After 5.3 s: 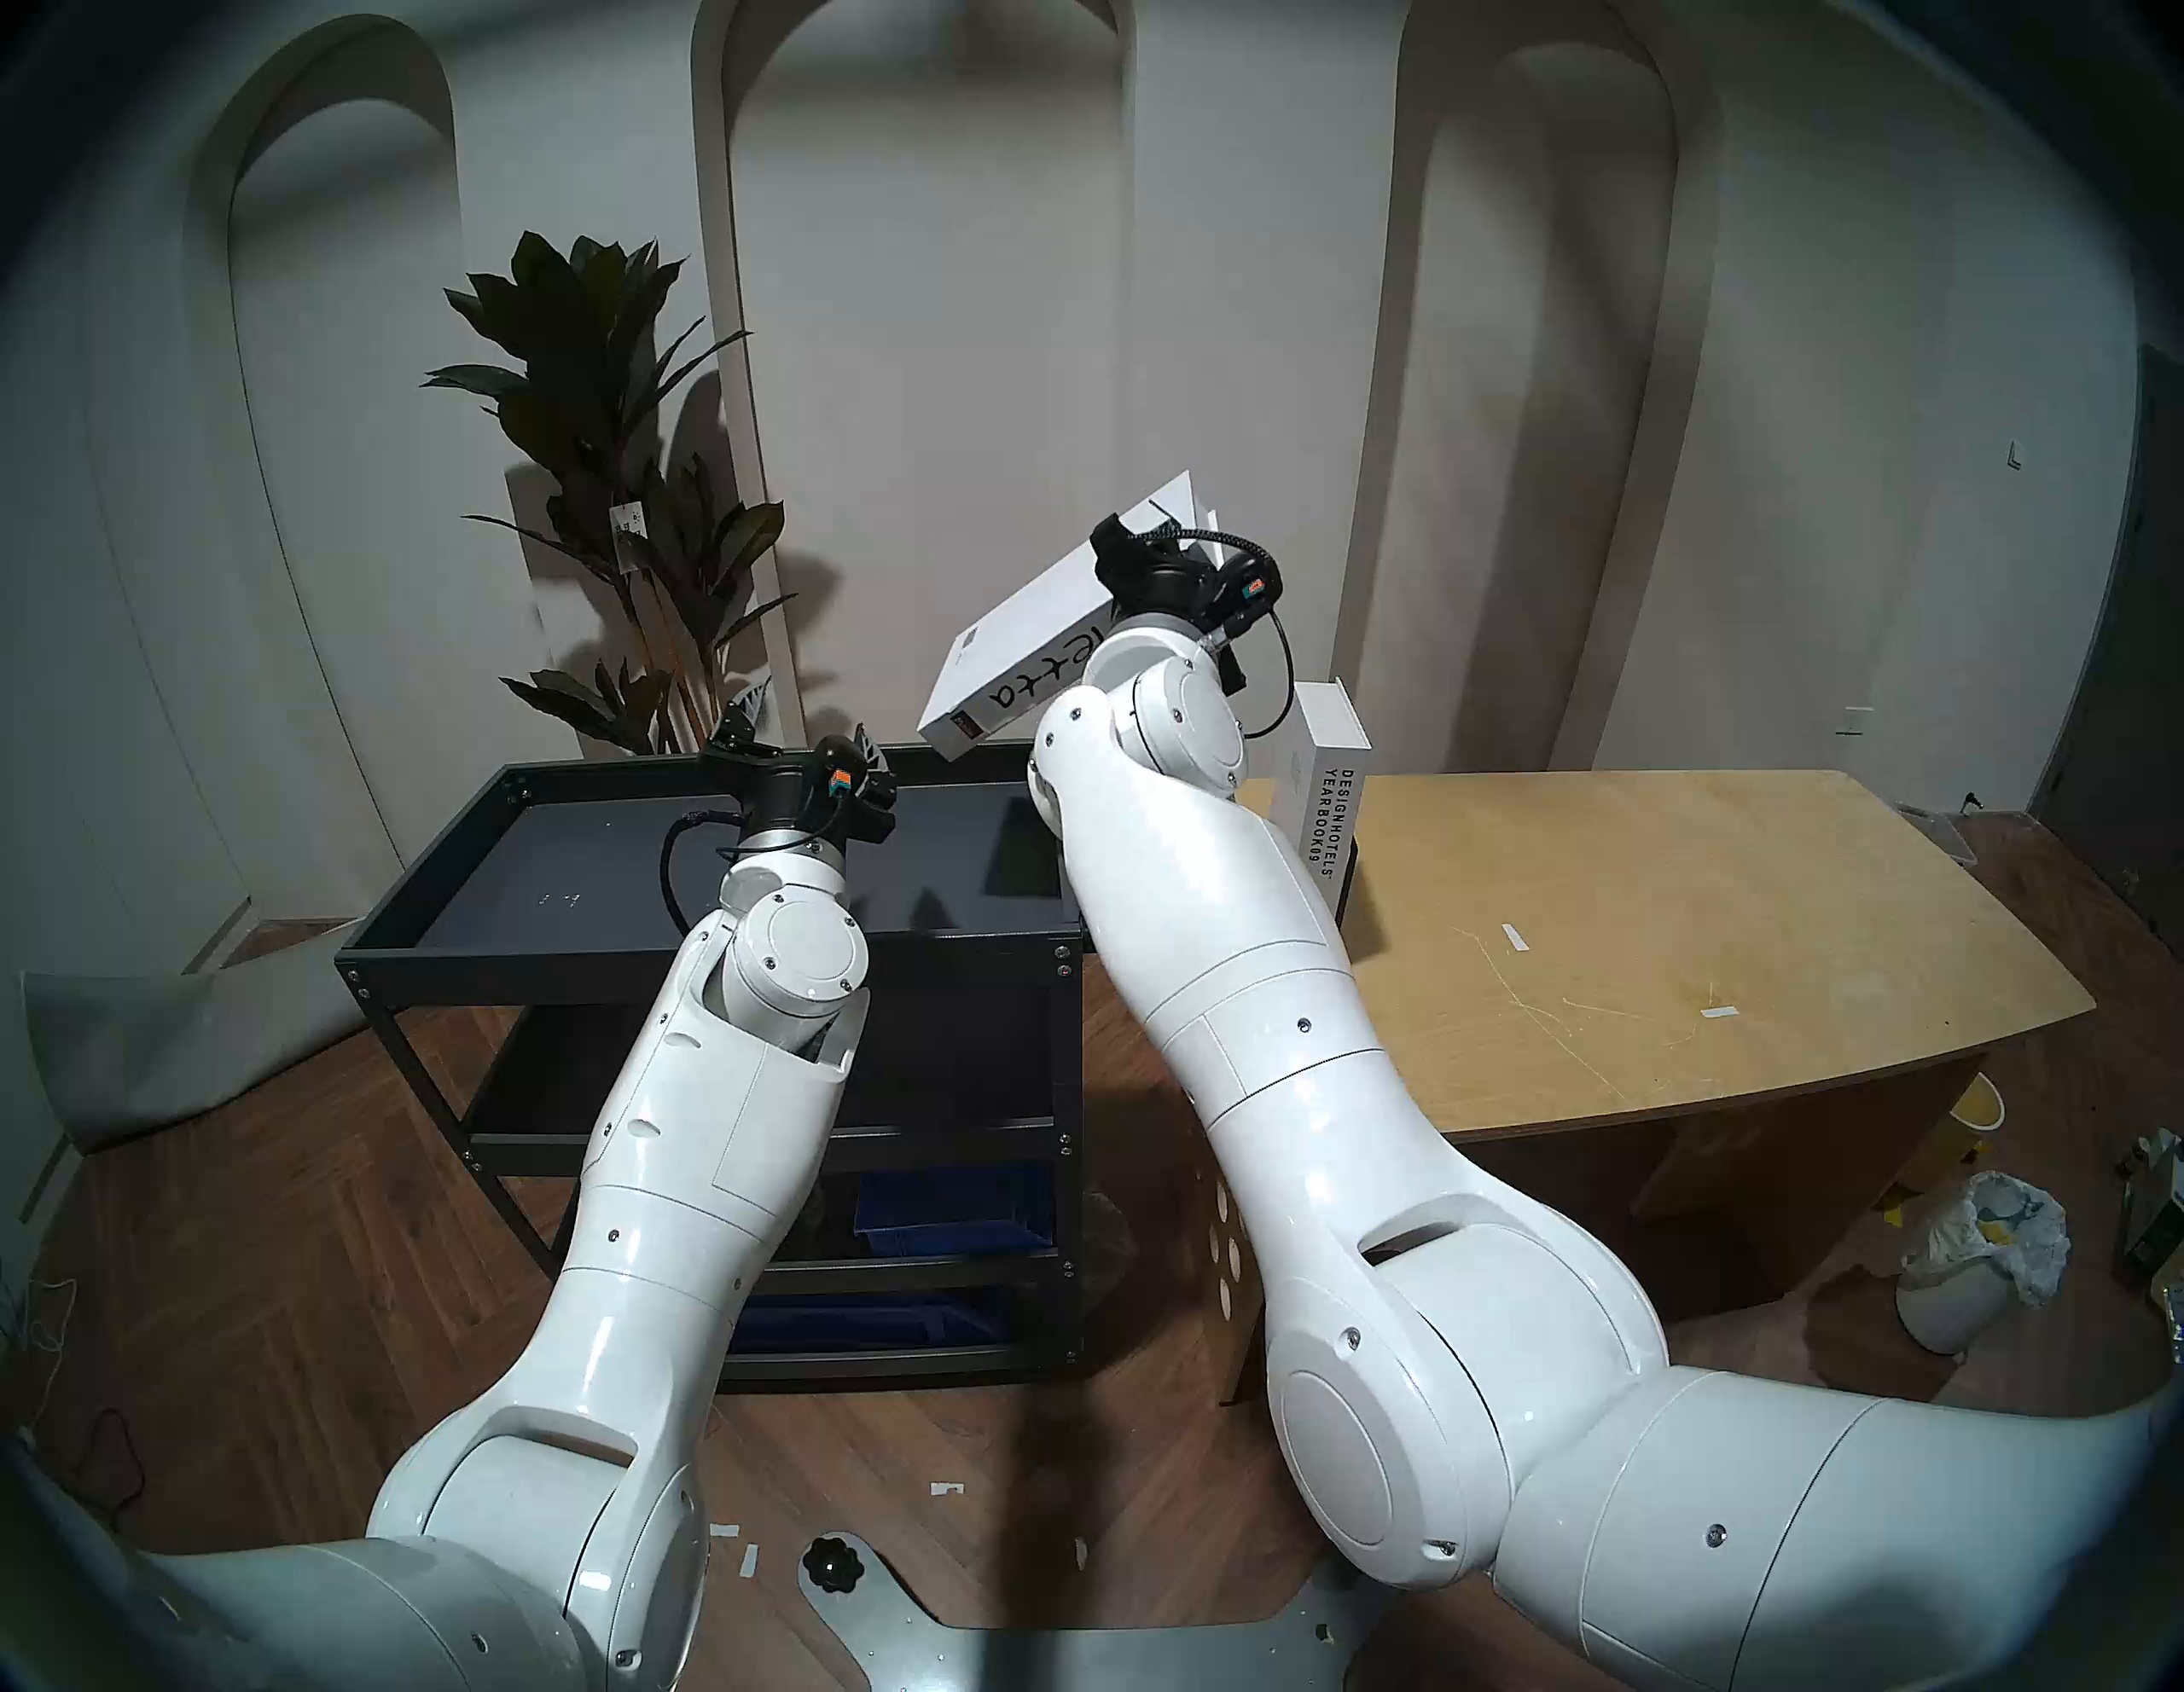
white Arietta book: (1068, 621) (1037, 636) (1037, 616) (1025, 613) (1010, 611) (1005, 628) (1011, 639) (1011, 641) (996, 641) (915, 638) (818, 632)
robot's left gripper: (770, 682)/(859, 723) (808, 708)/(883, 765) (836, 740)/(893, 800) (877, 667)/(933, 730) (901, 655)/(958, 721) (935, 631)/(992, 698) (933, 644)/(988, 708) (953, 659)/(980, 689) (932, 675)/(961, 704) (858, 686)/(895, 708) (767, 681)/(810, 693)
robot's right gripper: (1192, 563)/(1166, 528) (1160, 593)/(1137, 560) (1171, 581)/(1154, 547) (1158, 590)/(1141, 556) (1141, 591)/(1125, 557) (1142, 615)/(1125, 581) (1147, 623)/(1130, 588) (1153, 621)/(1136, 586) (1171, 615)/(1125, 535) (1332, 475)/(1284, 380) (1678, 367)/(1621, 266)

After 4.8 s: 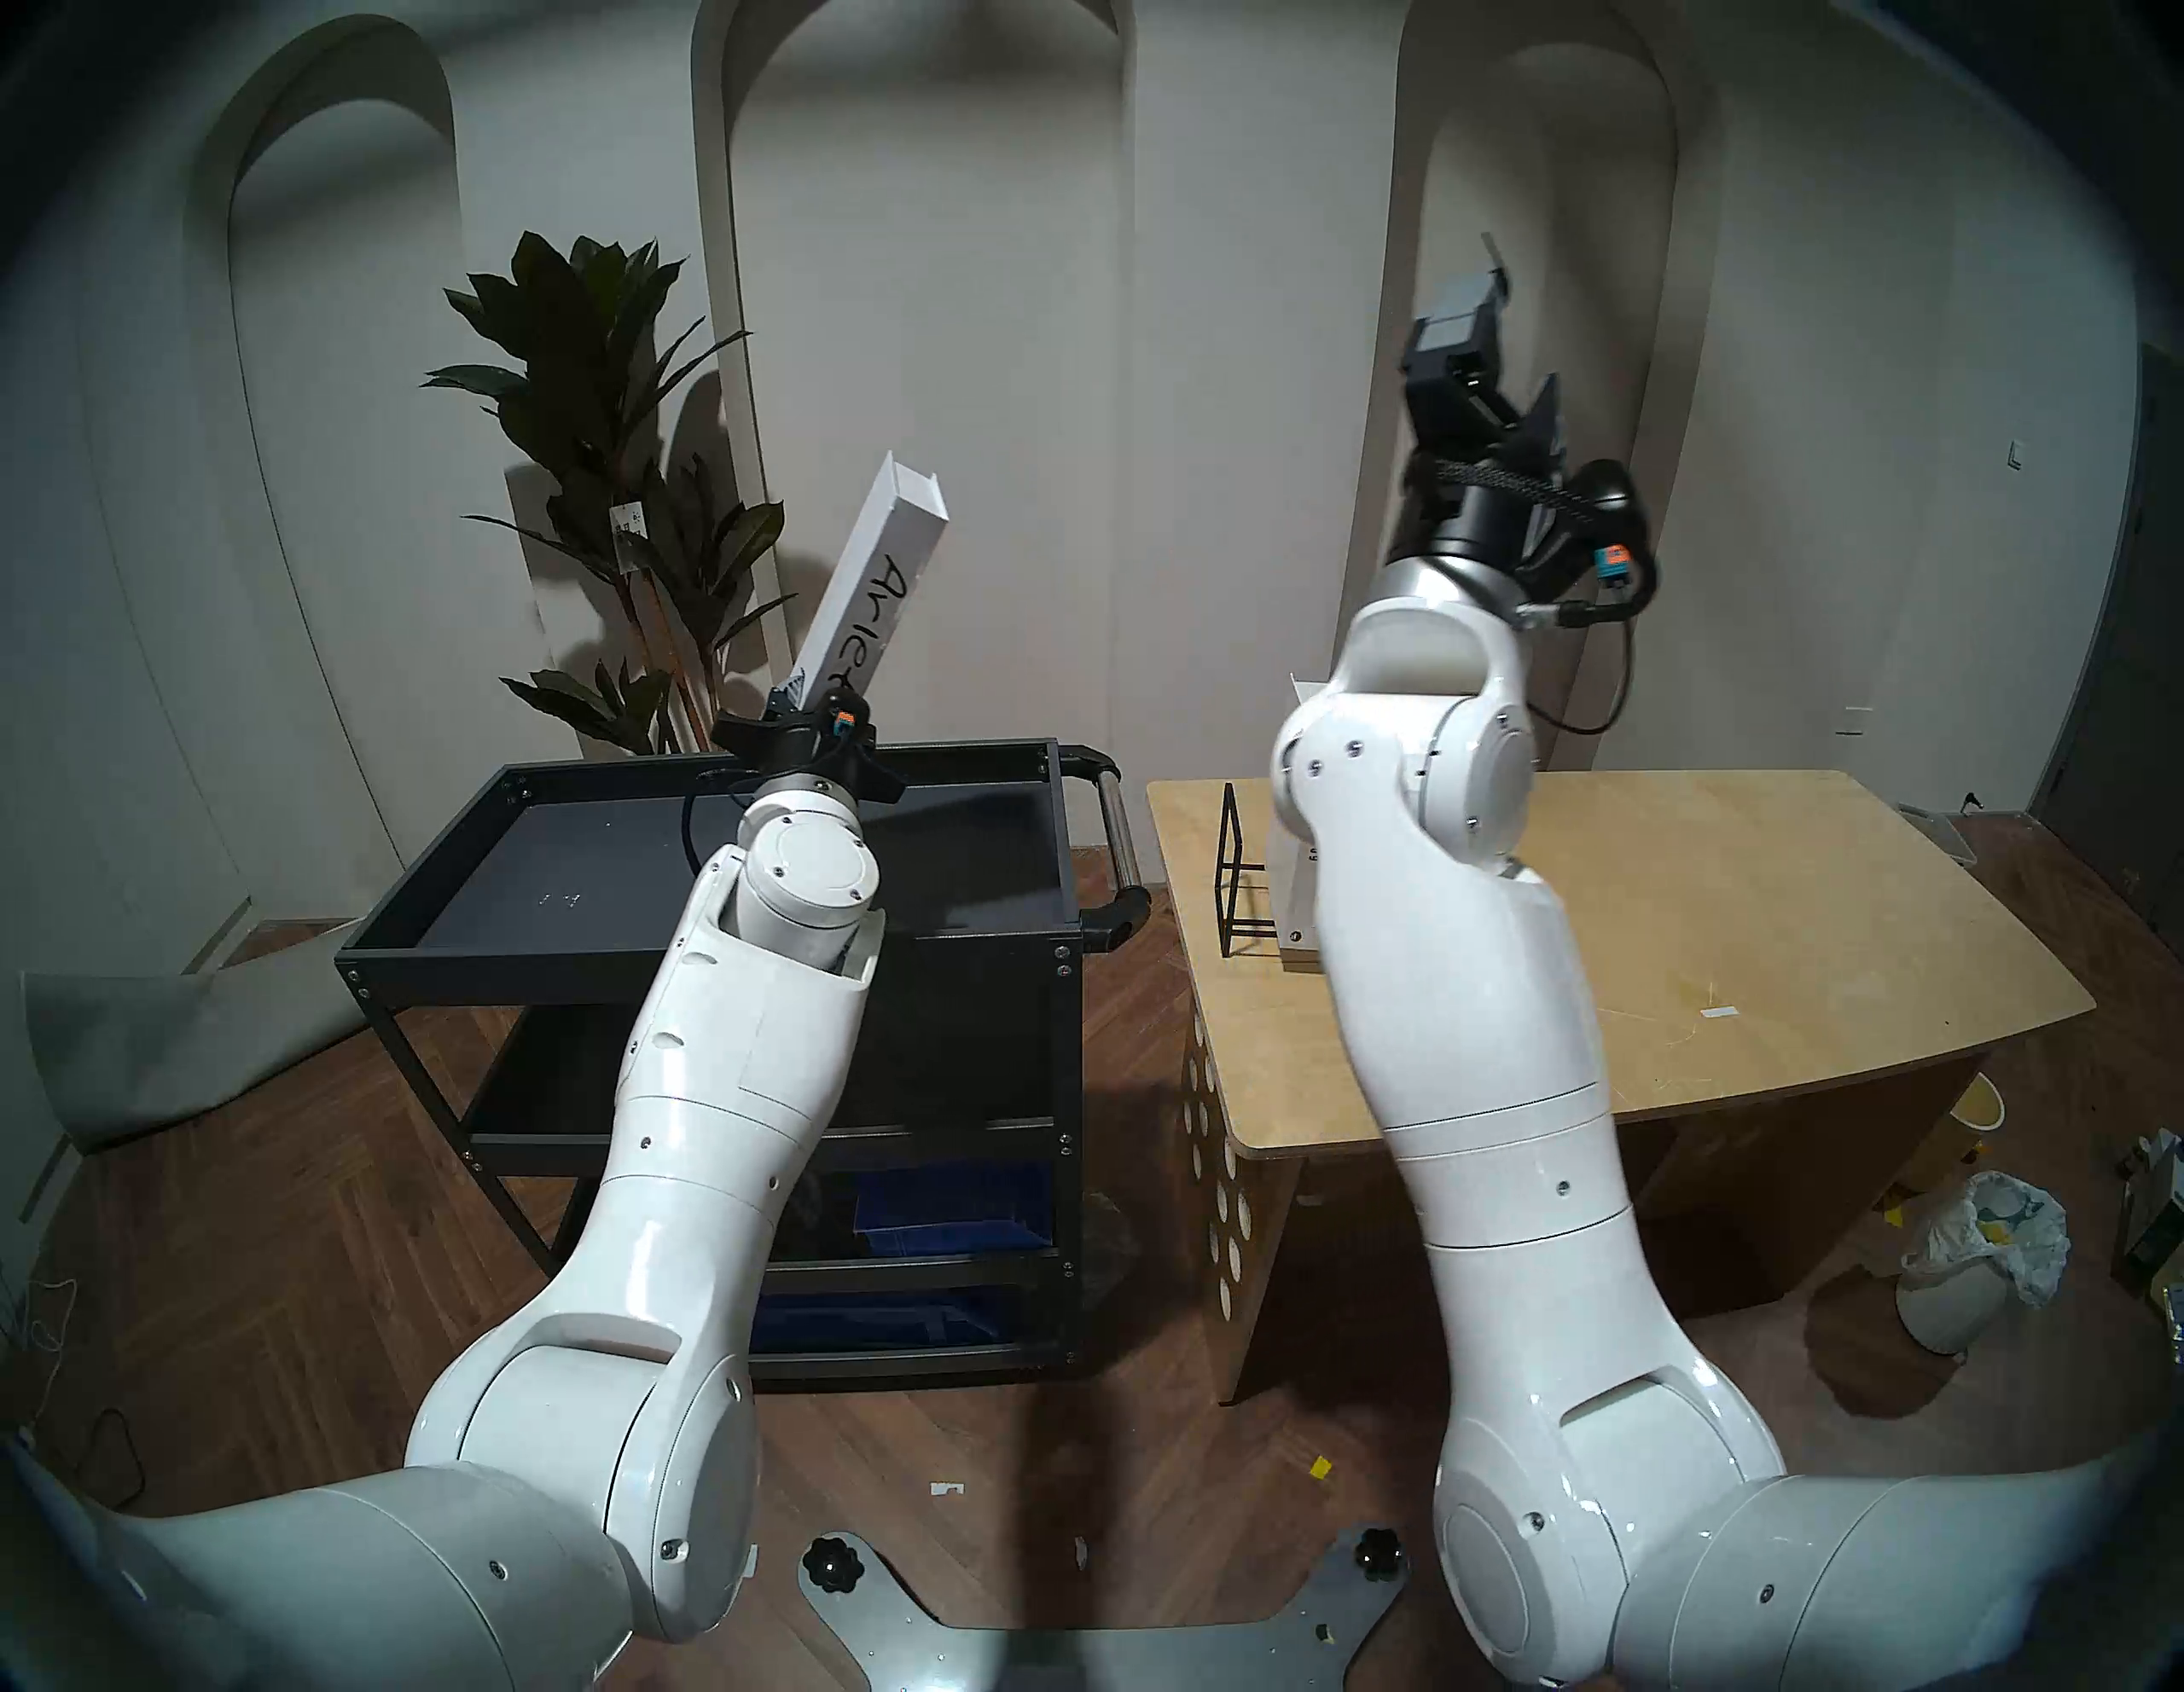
white Arietta book: (850, 617) (771, 655) (764, 710) (789, 717) (792, 714) (779, 713) (764, 720) (771, 710) (761, 710) (733, 725) (722, 732)
robot's left gripper: (805, 674)/(846, 691) (739, 710)/(782, 717) (763, 767)/(802, 764) (799, 781)/(835, 773) (790, 758)/(828, 754) (772, 753)/(810, 750) (764, 766)/(801, 762) (758, 757)/(796, 756) (746, 766)/(784, 765) (733, 806)/(775, 805) (707, 819)/(774, 819)
robot's right gripper: (1542, 376)/(1496, 271) (1766, 421)/(1686, 337) (1801, 528)/(1693, 479) (1894, 587)/(1775, 548) (1926, 651)/(1803, 619) (1938, 687)/(1813, 658) (1931, 715)/(1807, 686) (1923, 716)/(1800, 685) (1925, 707)/(1805, 675) stops

